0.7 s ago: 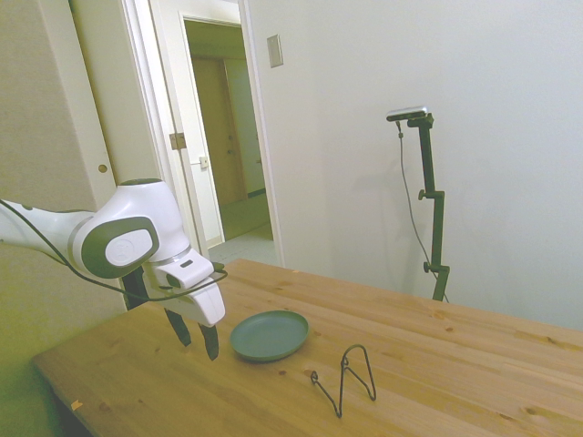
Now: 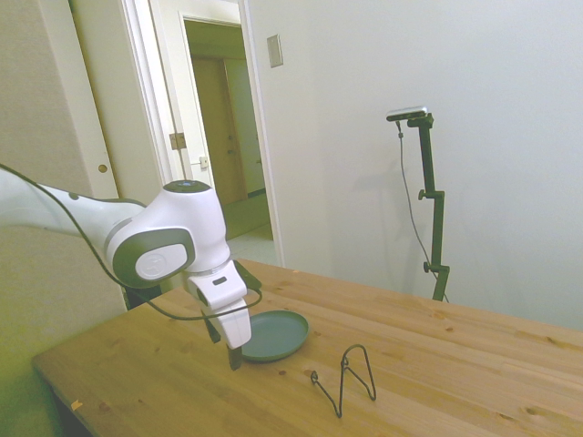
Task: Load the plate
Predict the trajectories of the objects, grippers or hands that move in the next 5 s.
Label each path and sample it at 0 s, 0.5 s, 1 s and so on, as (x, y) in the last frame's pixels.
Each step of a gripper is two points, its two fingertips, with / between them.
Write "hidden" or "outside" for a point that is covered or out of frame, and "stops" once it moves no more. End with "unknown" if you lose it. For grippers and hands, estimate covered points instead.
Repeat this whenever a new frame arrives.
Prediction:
green plate: (270, 336) (270, 336) (270, 336) (270, 336) (270, 336) (267, 335) (265, 334) (266, 333) (272, 332) (289, 328) (314, 320)
gripper: (234, 363)/(217, 339) (269, 349)/(255, 324) (278, 354)/(266, 329) (281, 359)/(269, 334) (281, 361)/(268, 336) (280, 358)/(270, 339) (277, 356)/(273, 347) (278, 351)/(277, 351) (283, 338)/(283, 338) (295, 329)/(295, 329) (324, 306)/(324, 306)

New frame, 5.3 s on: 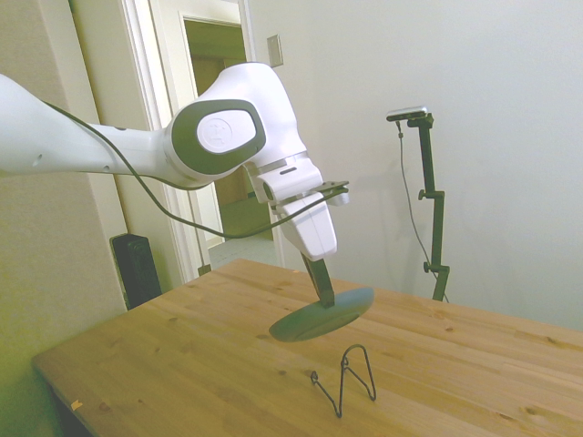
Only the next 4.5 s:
green plate: (322, 315) (332, 318) (333, 316) (334, 329) (335, 326) (336, 326) (339, 335) (341, 336) (339, 343) (338, 350)
gripper: (328, 300)/(328, 300) (330, 298)/(330, 298) (325, 288)/(325, 288) (327, 301)/(327, 301) (323, 288)/(323, 288) (328, 293)/(328, 293) (332, 301)/(332, 301) (334, 300)/(334, 300) (333, 307)/(333, 307) (334, 309)/(334, 309)

